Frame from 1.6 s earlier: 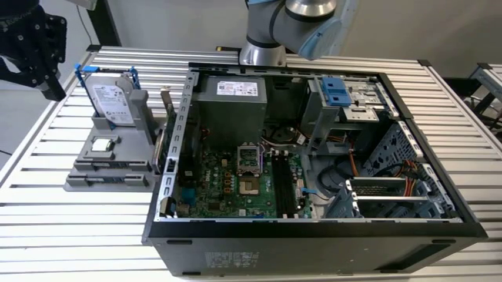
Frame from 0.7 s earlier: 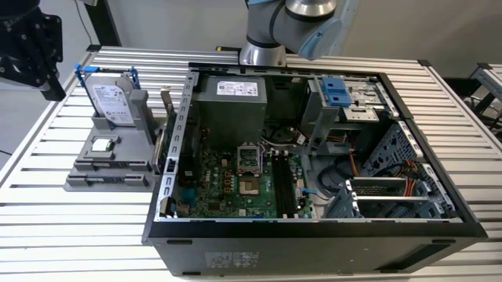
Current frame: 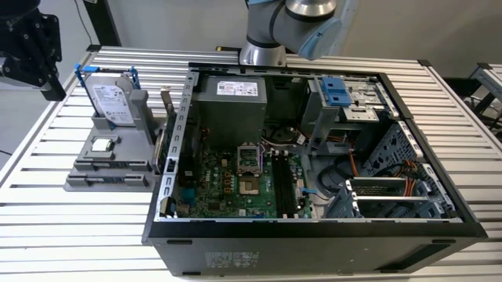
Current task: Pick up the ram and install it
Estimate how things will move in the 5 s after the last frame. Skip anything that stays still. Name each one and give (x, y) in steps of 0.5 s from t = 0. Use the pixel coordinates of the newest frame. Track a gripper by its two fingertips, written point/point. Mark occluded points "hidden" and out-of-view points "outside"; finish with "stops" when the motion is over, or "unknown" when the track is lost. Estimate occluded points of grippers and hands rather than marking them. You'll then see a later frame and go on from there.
gripper: (57, 96)/(57, 96) (57, 96)/(57, 96) (58, 95)/(58, 95) (59, 95)/(59, 95) (59, 96)/(59, 96) (59, 96)/(59, 96) (64, 70)/(45, 110) (64, 70)/(45, 110) (64, 70)/(45, 110) (66, 71)/(46, 112) (69, 75)/(49, 115)

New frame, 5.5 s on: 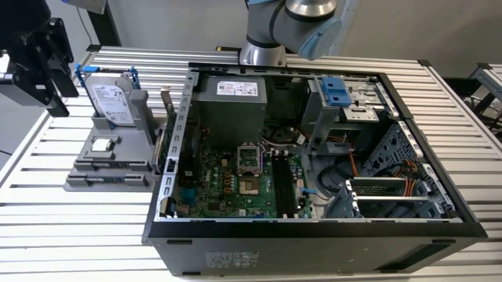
gripper: (72, 78)/(51, 119) (73, 81)/(53, 121) (73, 81)/(53, 122) (74, 82)/(54, 123) (75, 84)/(55, 125) (76, 86)/(56, 126) (77, 89)/(58, 130) (79, 93)/(61, 134) (81, 97)/(63, 137) (83, 101)/(65, 141) (85, 104)/(67, 144)

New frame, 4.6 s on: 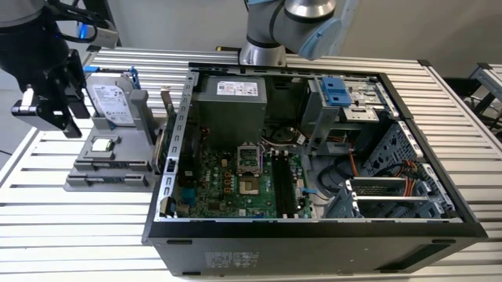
gripper: (84, 101)/(66, 141) (85, 105)/(68, 144) (87, 108)/(70, 148) (89, 112)/(73, 152) (91, 116)/(75, 155) (93, 120)/(77, 159) (95, 123)/(80, 163) (97, 126)/(81, 165) (98, 130)/(83, 169) (100, 133)/(85, 172) (101, 136)/(87, 175)

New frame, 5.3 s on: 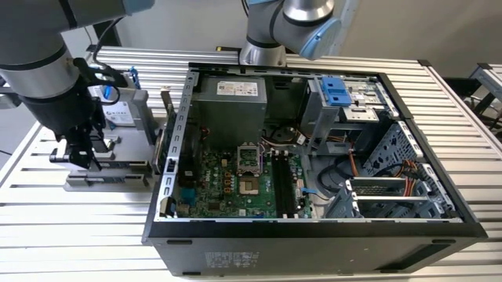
gripper: (102, 138)/(87, 177) (104, 140)/(88, 179) (109, 151)/(94, 189) (110, 154)/(96, 192) (111, 156)/(97, 194) stops

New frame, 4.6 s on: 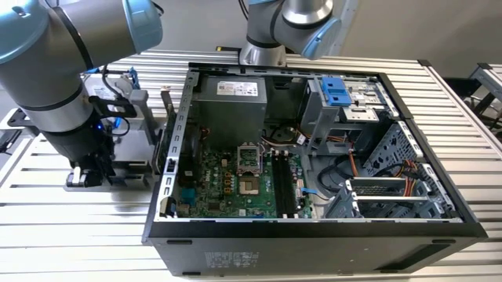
gripper: (111, 158)/(97, 197) (111, 158)/(97, 197) (111, 159)/(97, 197) (107, 180)/(107, 180) (106, 180)/(106, 180) (106, 180)/(106, 180) (106, 181)/(106, 181) (106, 181)/(106, 181) (106, 180)/(106, 180) (104, 177)/(104, 177) (103, 175)/(103, 175)

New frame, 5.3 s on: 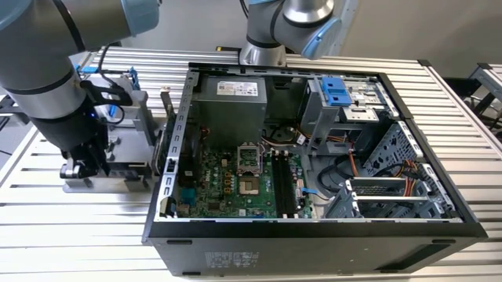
RAM stick: (102, 174) (100, 171) (98, 168) (97, 166) (95, 163) (93, 160) (90, 156) (87, 152) (84, 147) (81, 142) (77, 138)
gripper: (102, 173)/(102, 173) (100, 170)/(100, 170) (99, 167)/(99, 167) (97, 165)/(97, 165) (95, 162)/(95, 162) (93, 159)/(93, 159) (91, 155)/(91, 155) (89, 151)/(89, 151) (86, 147)/(86, 147) (83, 142)/(83, 142) (80, 137)/(80, 137)

